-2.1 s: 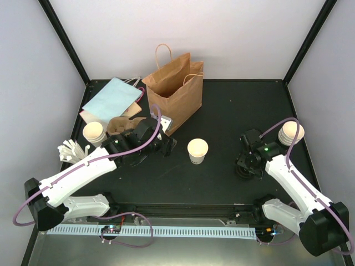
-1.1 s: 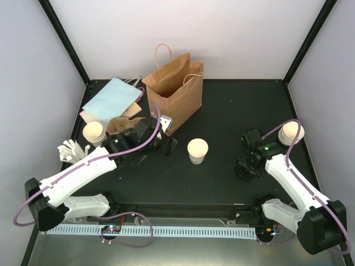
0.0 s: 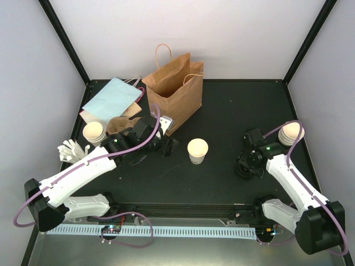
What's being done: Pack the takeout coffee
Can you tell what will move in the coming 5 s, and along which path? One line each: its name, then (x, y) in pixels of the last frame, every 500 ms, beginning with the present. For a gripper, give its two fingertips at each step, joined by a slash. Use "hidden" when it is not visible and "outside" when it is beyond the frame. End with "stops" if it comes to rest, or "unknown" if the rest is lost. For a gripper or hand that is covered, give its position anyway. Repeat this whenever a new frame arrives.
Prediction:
black cup lid: (244, 168) (236, 162) (238, 146) (207, 144) (200, 145) (200, 147) (200, 148) stops
second black cup lid: (244, 170) (236, 163) stops
left gripper: (178, 142)/(170, 154) (188, 147)/(180, 156) (185, 145)/(178, 154) (177, 140)/(172, 148) (179, 142)/(175, 148) (180, 143)/(176, 149) (181, 145)/(178, 150) (182, 146)/(179, 151) stops
right gripper: (238, 161)/(256, 175) (236, 156)/(244, 168) (235, 140)/(237, 155) (205, 136)/(208, 151) (196, 138)/(200, 152) (195, 140)/(200, 154) (194, 141)/(200, 155) (193, 142)/(200, 155) (191, 142)/(199, 155) (190, 142)/(199, 155) (188, 143)/(196, 156)

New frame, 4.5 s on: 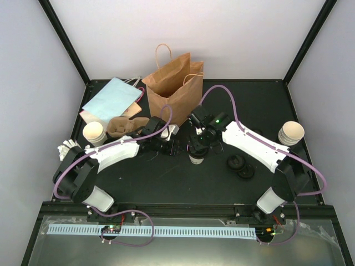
right gripper: (190, 142)/(199, 155) (188, 143)/(196, 156) stops

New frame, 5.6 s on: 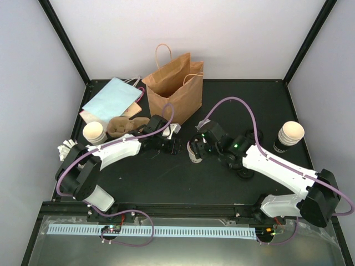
right gripper: (192, 142)/(197, 158) (192, 143)/(197, 159) (191, 144)/(196, 160) (191, 144)/(196, 160) (191, 144)/(196, 160) (191, 144)/(195, 159) (190, 144)/(195, 159) (189, 147)/(194, 162) (190, 149)/(195, 165) stops

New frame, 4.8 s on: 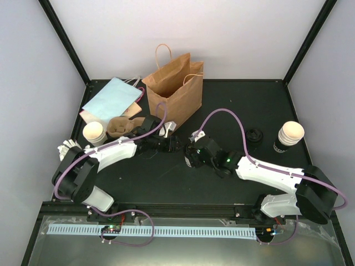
left gripper: (184, 144)/(182, 149) (184, 142)/(182, 148) (185, 141)/(183, 146) (188, 139)/(186, 145) (188, 140)/(186, 145) (184, 144)/(181, 150) (184, 147)/(181, 154) (186, 149)/(182, 156) (187, 148)/(183, 155) (189, 149)/(185, 157) (192, 150)/(185, 160)
right gripper: (188, 150)/(193, 166) (188, 150)/(193, 166) (188, 150)/(193, 166) (187, 150)/(192, 167) (187, 150)/(192, 167) (185, 151)/(190, 168) (183, 152)/(189, 169) (184, 156)/(191, 172) (187, 161)/(195, 177) (193, 162)/(199, 177) (197, 161)/(201, 174)

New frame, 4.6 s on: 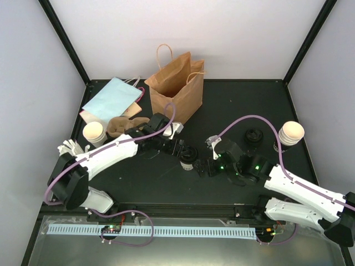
left gripper: (190, 149)/(185, 157) (192, 151)/(185, 161) (195, 152)/(186, 165) (198, 152)/(190, 165) (199, 151)/(191, 164) (200, 150)/(191, 163) (199, 149)/(191, 162) stops
right gripper: (195, 162)/(201, 177) (197, 161)/(201, 173) (199, 160)/(202, 170) (202, 157)/(205, 166) (202, 157)/(205, 164) (202, 156)/(205, 163) (201, 154)/(204, 160) (200, 151)/(202, 157) (199, 150)/(201, 156) (198, 148)/(200, 154) (197, 146)/(200, 152)

